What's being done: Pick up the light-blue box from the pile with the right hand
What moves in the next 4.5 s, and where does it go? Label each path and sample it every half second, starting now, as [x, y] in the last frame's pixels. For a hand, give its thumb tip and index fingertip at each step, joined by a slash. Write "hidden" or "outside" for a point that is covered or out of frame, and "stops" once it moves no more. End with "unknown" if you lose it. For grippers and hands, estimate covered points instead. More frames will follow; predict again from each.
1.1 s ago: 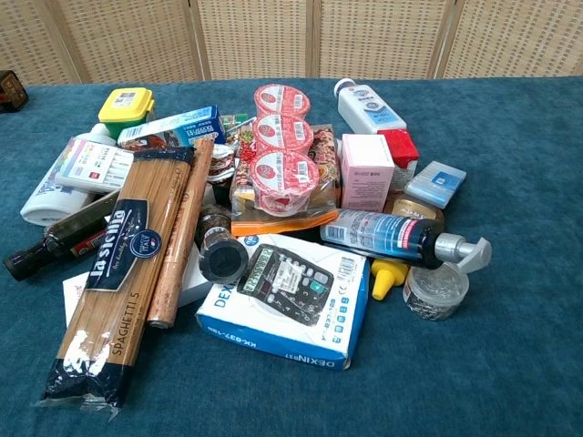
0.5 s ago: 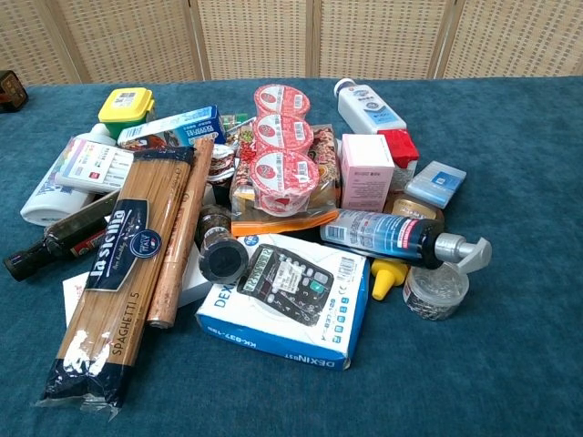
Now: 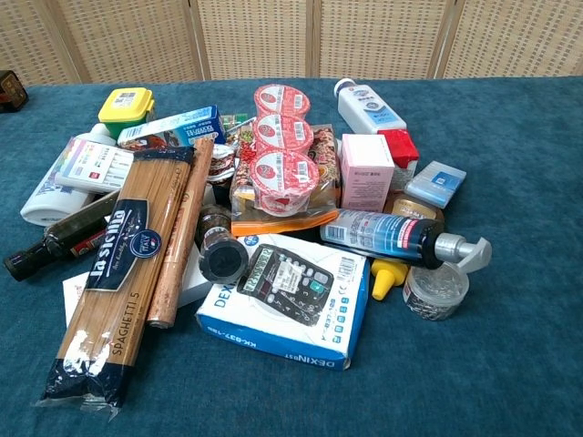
light-blue plastic box: [435, 185] [435, 185] [435, 185] [435, 185] [435, 183] [434, 175] [448, 171] [489, 151] [510, 69] [521, 0]
red-topped carton: [396, 162] [396, 162] [396, 162] [396, 162] [395, 161] [387, 157] stops
pepper grinder: [220, 245] [220, 245] [220, 245] [220, 245] [217, 246] [207, 249] stops
right robot hand: outside [530, 178]/[499, 100] [496, 208]/[465, 134] [455, 217]/[431, 143] [441, 217]/[416, 147] [428, 197]/[407, 139] [432, 176]/[426, 154] [459, 132]/[456, 106] [474, 95]/[471, 66] outside

